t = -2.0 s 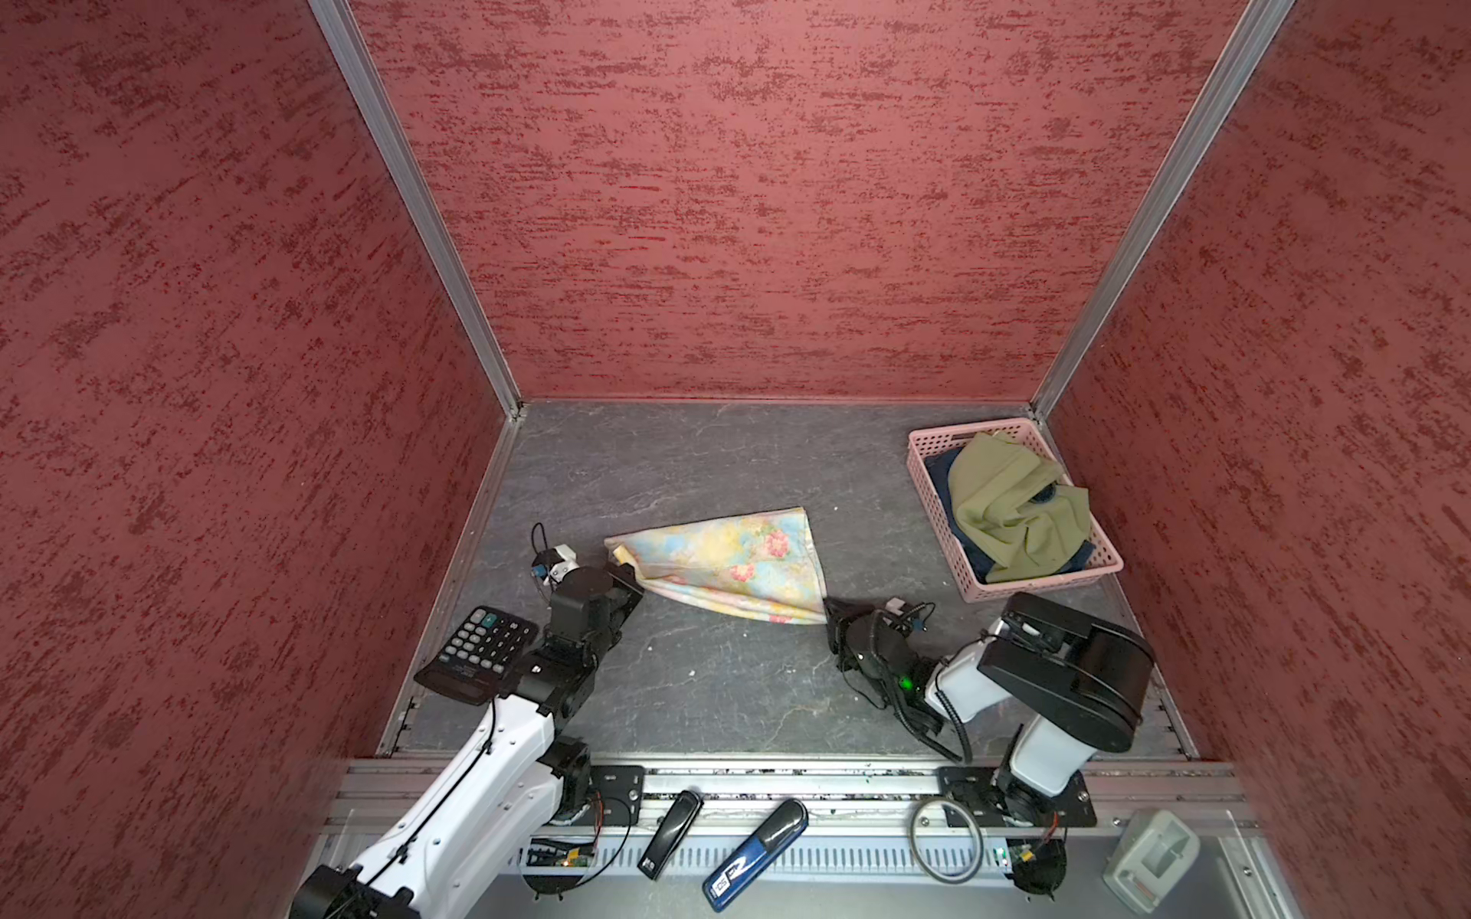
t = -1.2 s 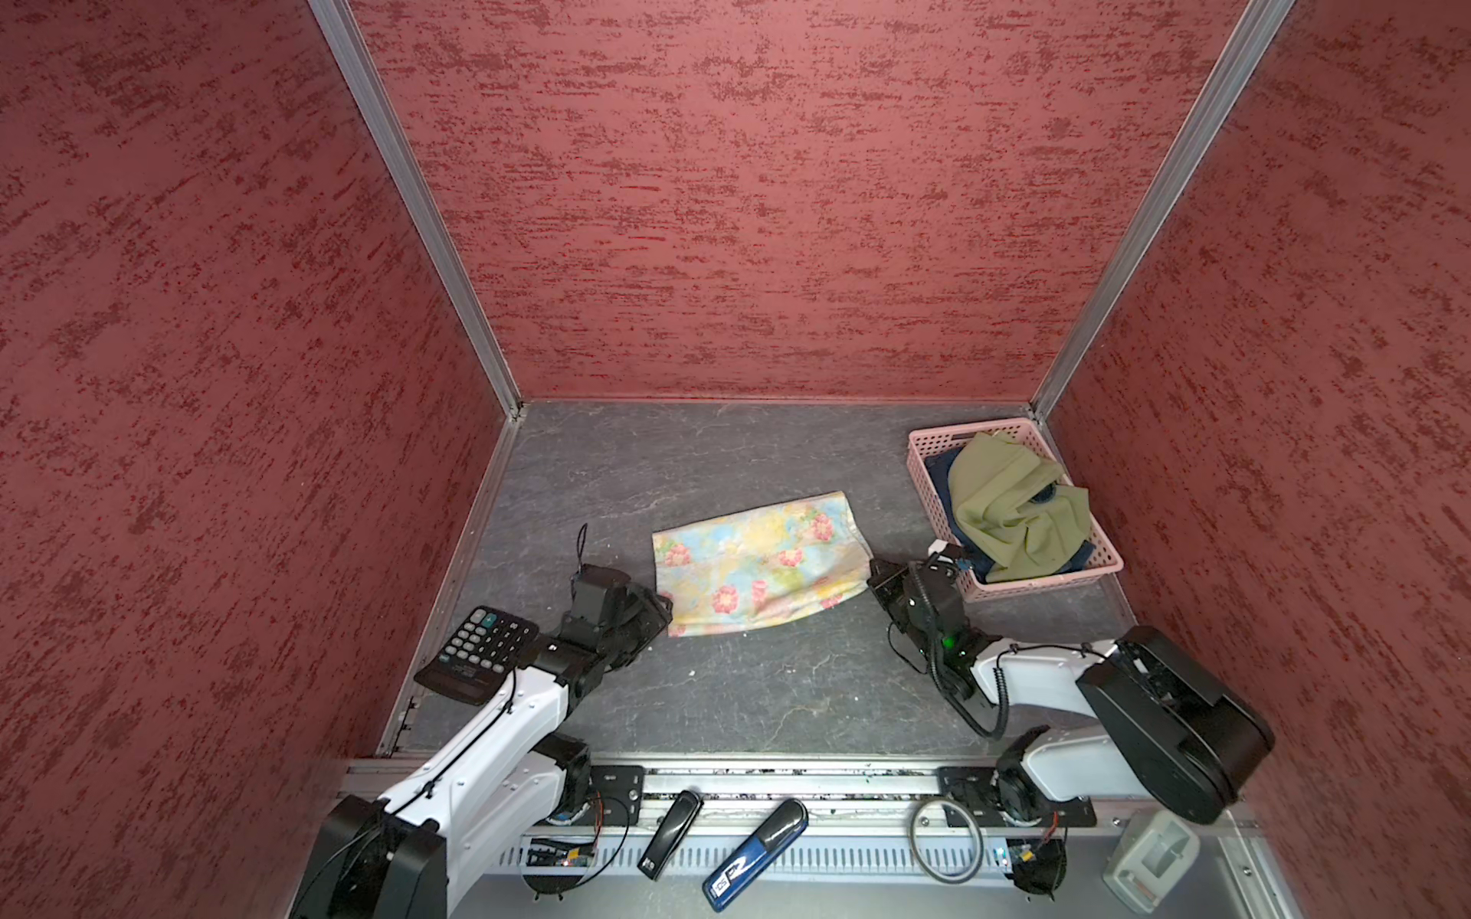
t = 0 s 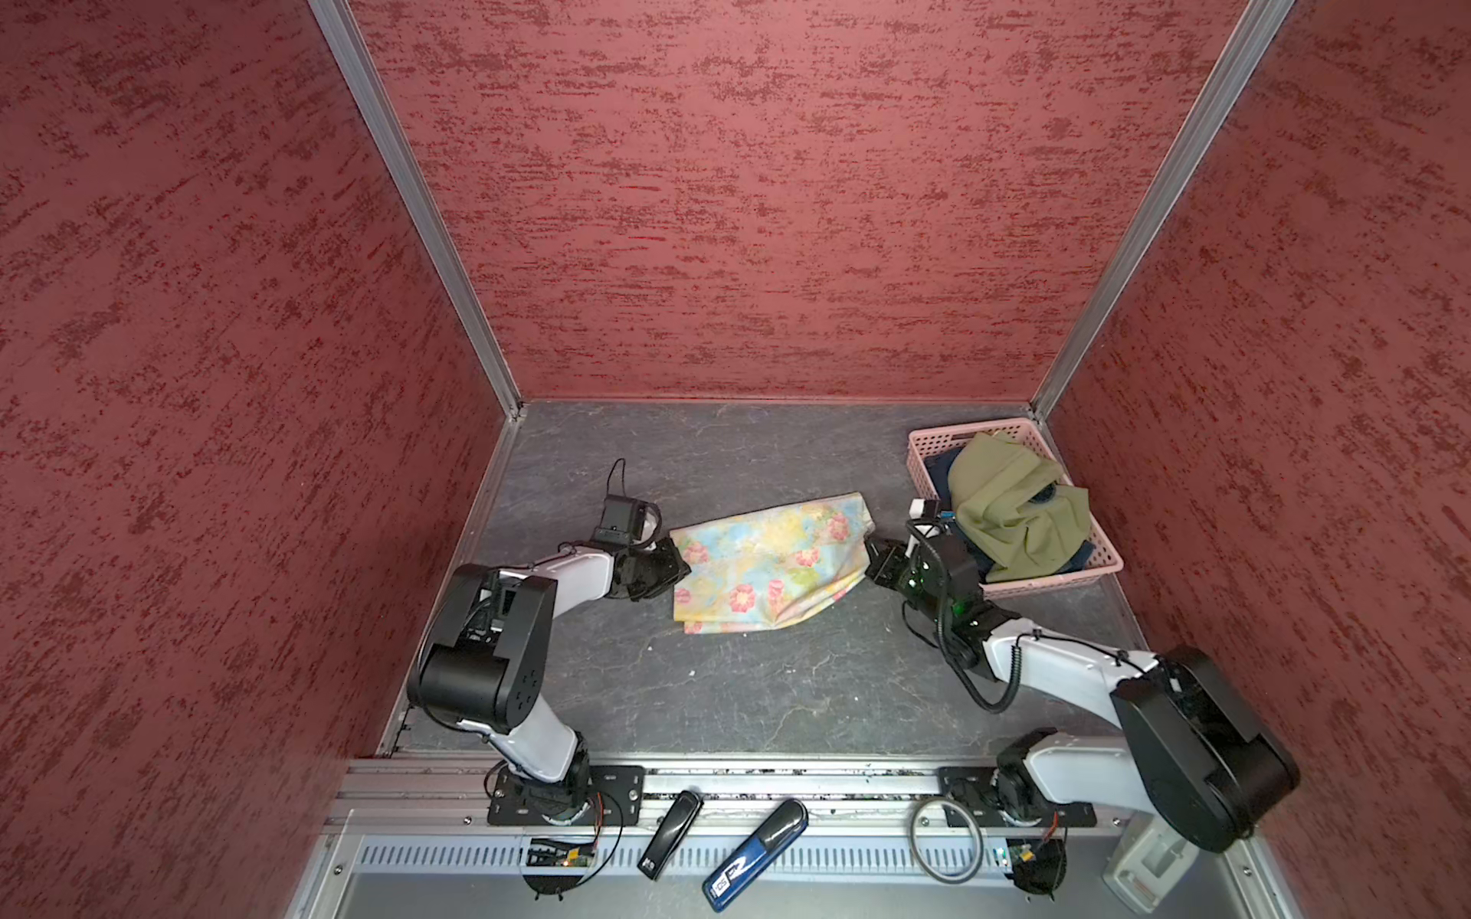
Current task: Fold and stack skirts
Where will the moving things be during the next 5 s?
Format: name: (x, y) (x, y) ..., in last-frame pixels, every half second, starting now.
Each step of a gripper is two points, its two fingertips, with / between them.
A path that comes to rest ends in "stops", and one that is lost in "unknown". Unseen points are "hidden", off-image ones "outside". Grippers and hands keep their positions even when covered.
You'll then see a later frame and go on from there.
pastel floral skirt: (772, 563) (758, 565) (757, 574) (754, 582) (747, 584) (745, 588) (745, 588) (751, 590) (768, 600) stops
robot's left gripper: (680, 577)/(691, 570) (691, 572)/(694, 570) (698, 570)/(699, 569) (703, 570)/(704, 569) (706, 571)/(708, 570) (705, 573)/(707, 572) (703, 573)/(704, 572) (705, 584)/(706, 584) (720, 596)/(721, 595) stops
robot's right gripper: (867, 540)/(868, 540) (830, 515)/(831, 515) (767, 552)/(768, 552) (728, 579)/(729, 578) (704, 587)/(704, 586) (698, 591)/(699, 591) (697, 570)/(722, 550) (757, 538)/(789, 533) (739, 544)/(769, 543) (755, 519)/(790, 516) (725, 526)/(752, 499)

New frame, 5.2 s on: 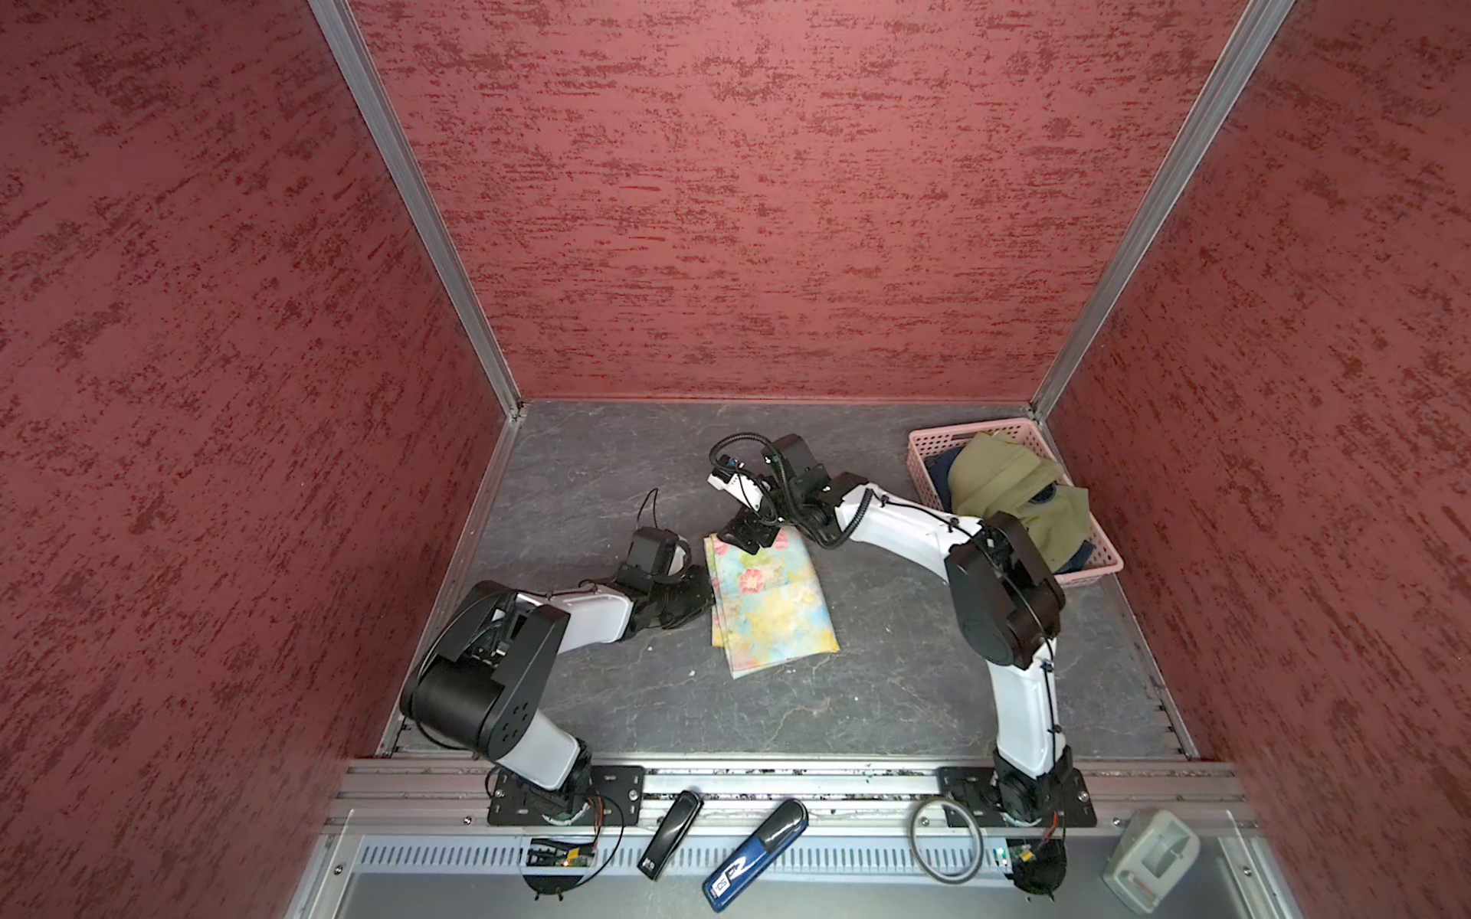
robot's left gripper: (719, 598)/(720, 597) (717, 596)/(718, 595) (717, 594)/(718, 593) (716, 594)/(717, 593) (715, 594)/(717, 593) (712, 593)/(714, 592) (720, 590)/(724, 589) (678, 593)/(721, 570) (696, 614)/(725, 592) (722, 619)/(745, 605) (728, 620)/(742, 612)
robot's right gripper: (721, 535)/(741, 502) (716, 544)/(725, 516) (714, 541)/(714, 541) (716, 523)/(716, 522) (721, 506)/(721, 506) (729, 505)/(746, 480) (798, 543)/(830, 543) (809, 568)/(838, 578) (812, 581)/(839, 592) (803, 602)/(829, 613) (803, 602)/(824, 613)

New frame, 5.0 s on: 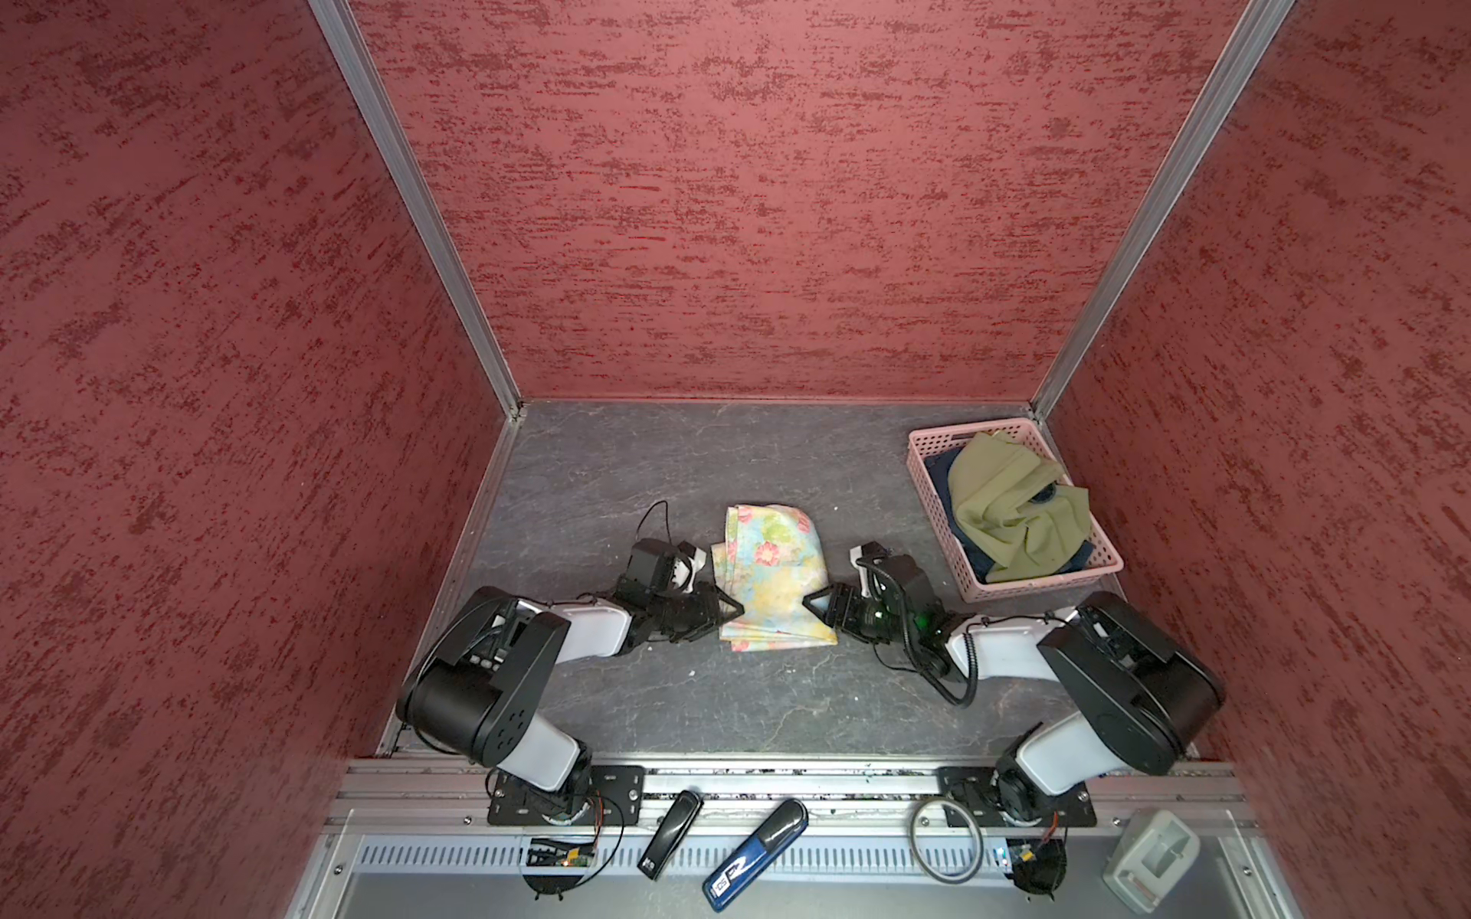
pastel floral skirt: (775, 579) (752, 565) (733, 561) (733, 562) (733, 565) (732, 562) (731, 556) (731, 556) (731, 556) (725, 549) (695, 528)
robot's left gripper: (728, 620)/(742, 612) (660, 583)/(695, 557) (727, 523)/(767, 508) (776, 508)/(808, 490) (760, 509)/(788, 489) (748, 508)/(773, 486) (709, 450)/(750, 429) (729, 568)/(784, 546) (758, 621)/(805, 589) (756, 625)/(797, 589) (718, 589)/(751, 549)
robot's right gripper: (803, 602)/(824, 613) (782, 588)/(801, 598) (774, 590)/(789, 597) (773, 590)/(782, 594) (776, 593)/(777, 593) (778, 591)/(779, 592) (765, 563)/(793, 571) (874, 511)/(913, 526) (909, 514)/(953, 531) stops

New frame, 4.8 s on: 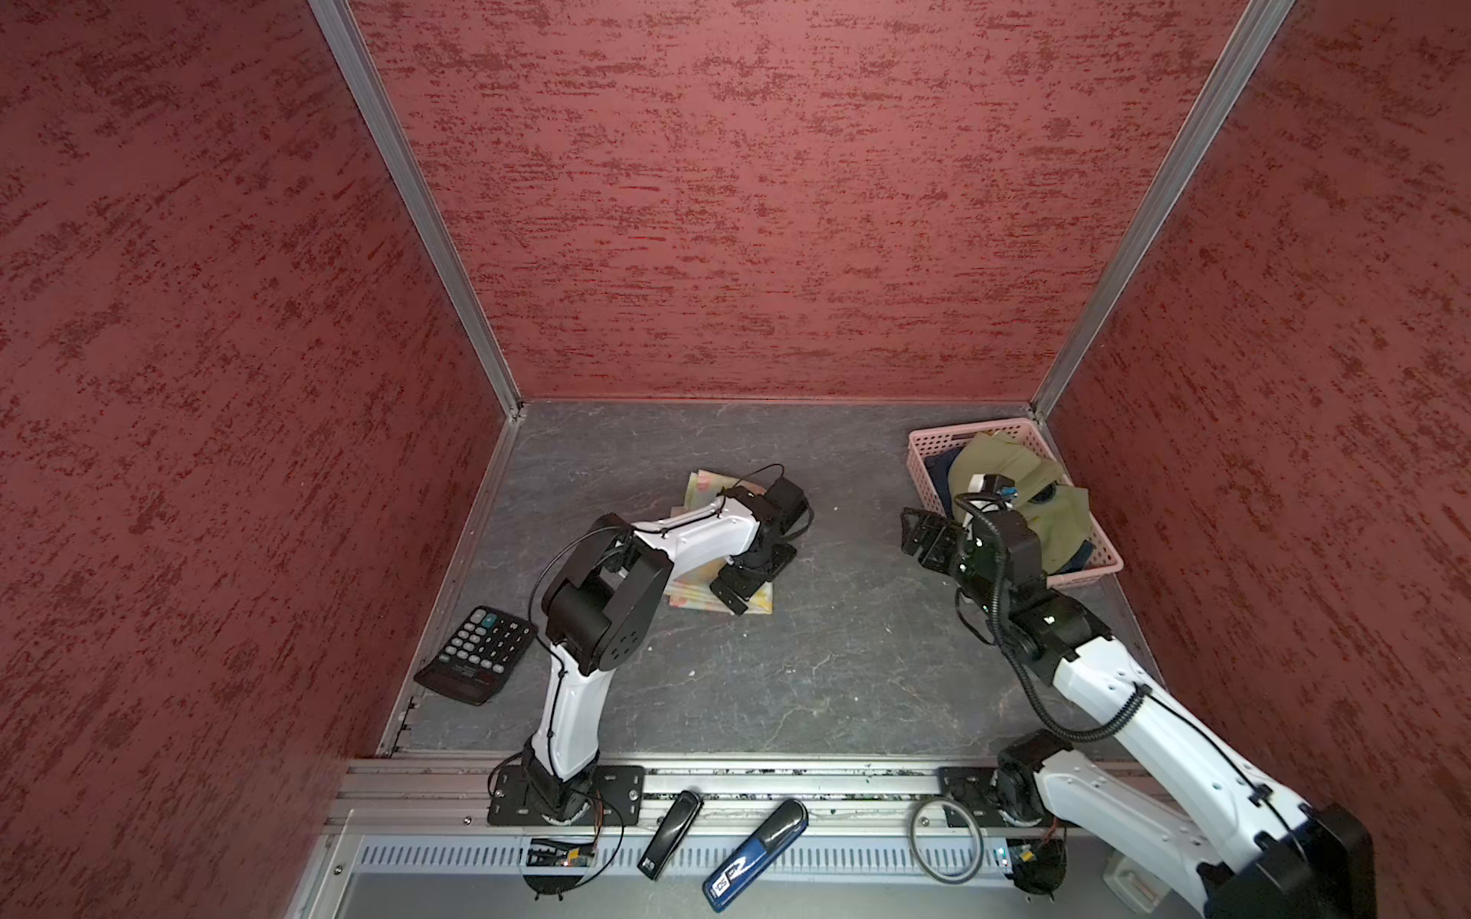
pastel floral skirt: (722, 545) (656, 503) (598, 457) (575, 434) stops
olive green skirt: (1014, 503) (1014, 503) (1014, 503) (1014, 503) (1014, 506) (1012, 505) (1011, 503) (978, 480) (922, 441) (866, 403) (743, 506)
robot's left gripper: (737, 607)/(773, 569) (679, 557)/(709, 517) (614, 506)/(642, 467) (575, 476)/(607, 441) (662, 409)/(712, 395) (740, 477)/(789, 474) (749, 450)/(795, 446) (748, 488)/(793, 479) (748, 492)/(793, 483) (684, 479)/(728, 461) (611, 490)/(656, 463)
robot's right gripper: (904, 512)/(949, 529) (899, 511)/(944, 527) (885, 500)/(930, 513) (878, 495)/(925, 505) (957, 436)/(997, 458) (984, 489)/(985, 489) (1076, 337)/(1079, 339) (965, 514)/(994, 526) (1051, 388)/(1053, 389) (922, 301)/(924, 302) (826, 490)/(873, 488)

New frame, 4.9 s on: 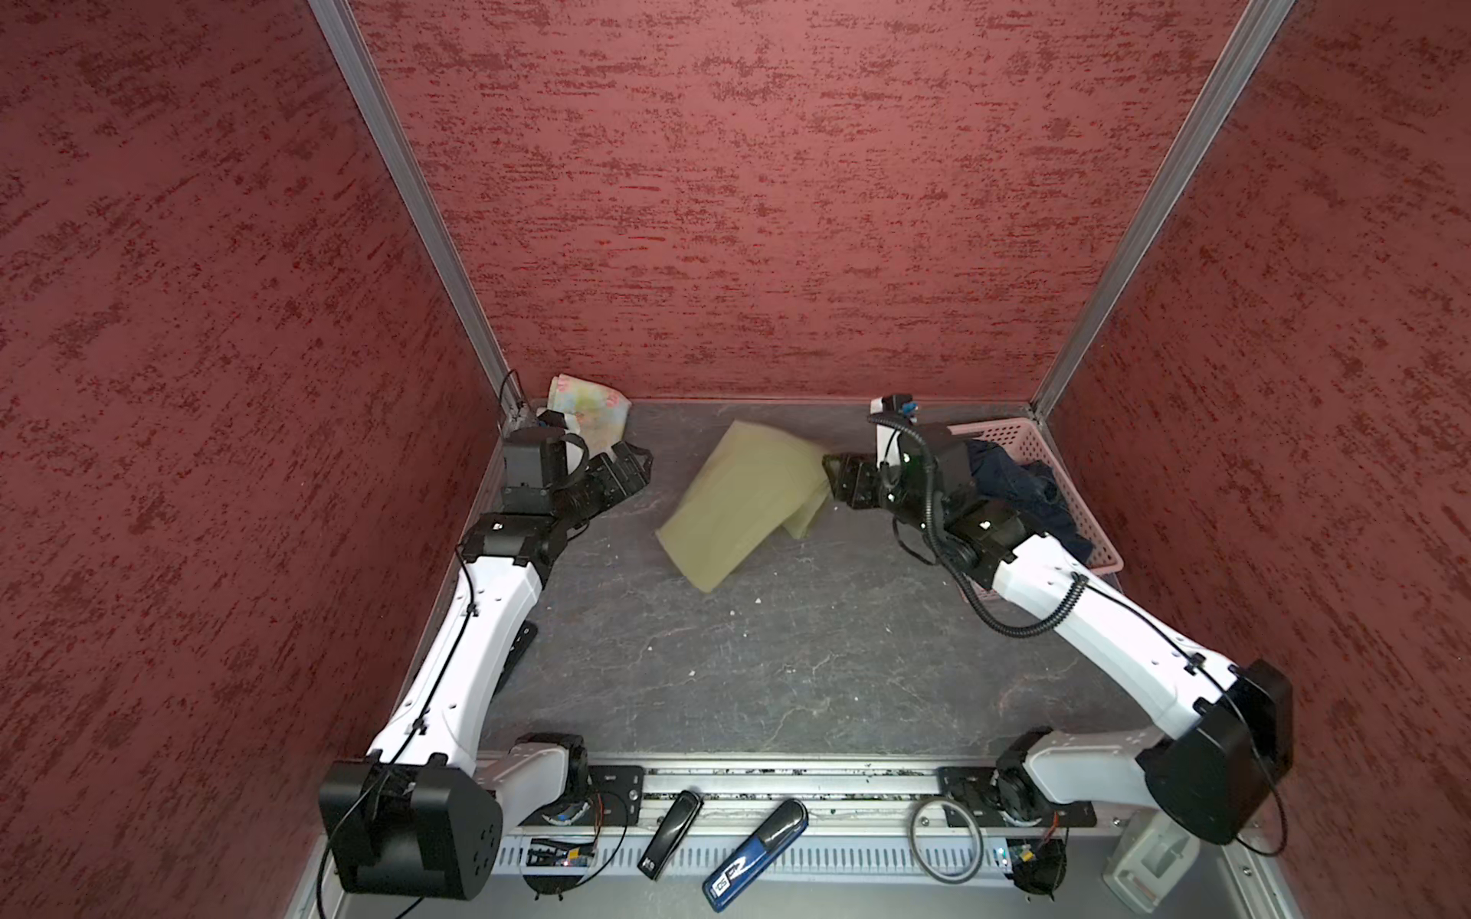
olive green skirt: (745, 501) (735, 528) (730, 544) (735, 540) (742, 536) (755, 517) (763, 459) (761, 425) (767, 470) (761, 504) (756, 514)
robot's left gripper: (606, 484)/(651, 456) (677, 518)/(729, 509) (656, 552)/(711, 541) (656, 648)/(703, 616) (702, 638)/(726, 609) (715, 519)/(716, 518) (648, 399)/(648, 398) (634, 362)/(634, 361) (626, 378)/(626, 378) (650, 428)/(651, 427) (618, 420)/(657, 392)
robot's right gripper: (825, 456)/(861, 455) (835, 482)/(878, 491) (803, 476)/(831, 495) (806, 468)/(806, 469) (810, 452)/(811, 452) (821, 442)/(823, 443) (871, 330)/(872, 331) (877, 348)/(878, 349) (897, 368)/(898, 369) (841, 422)/(845, 424) (842, 397)/(880, 412)

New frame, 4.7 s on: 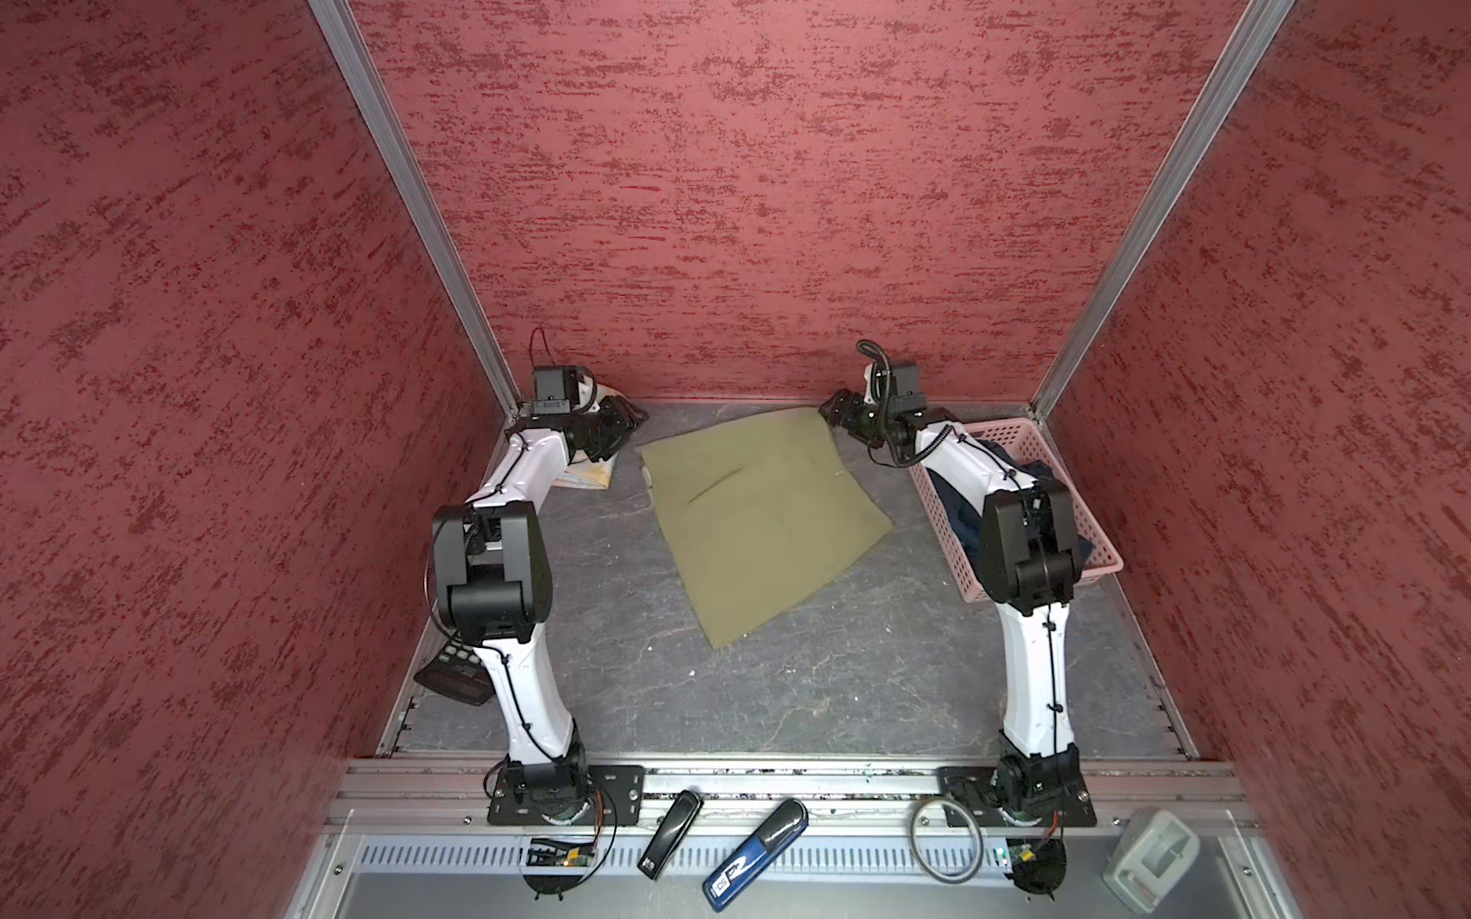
olive green skirt: (756, 515) (755, 514) (755, 513) (754, 512) (749, 519) (747, 526) (761, 534) (774, 543) (779, 543) (779, 537) (779, 531)
robot's left gripper: (630, 435)/(647, 416) (661, 472)/(707, 451) (694, 634)/(732, 625) (701, 649)/(731, 643) (718, 636)/(719, 636) (685, 650)/(686, 649) (682, 650)/(683, 650) (679, 620)/(680, 620) (671, 591)/(672, 591) (669, 501)/(670, 501) (675, 474)/(693, 467)
robot's right gripper: (823, 407)/(850, 423) (859, 451)/(896, 465) (870, 527)/(906, 543) (865, 527)/(900, 543) (866, 533)/(900, 549) (866, 552)/(901, 566) (859, 546)/(878, 556) (884, 556)/(885, 557) (901, 578)/(903, 578) (877, 514)/(878, 515) (861, 482)/(882, 495)

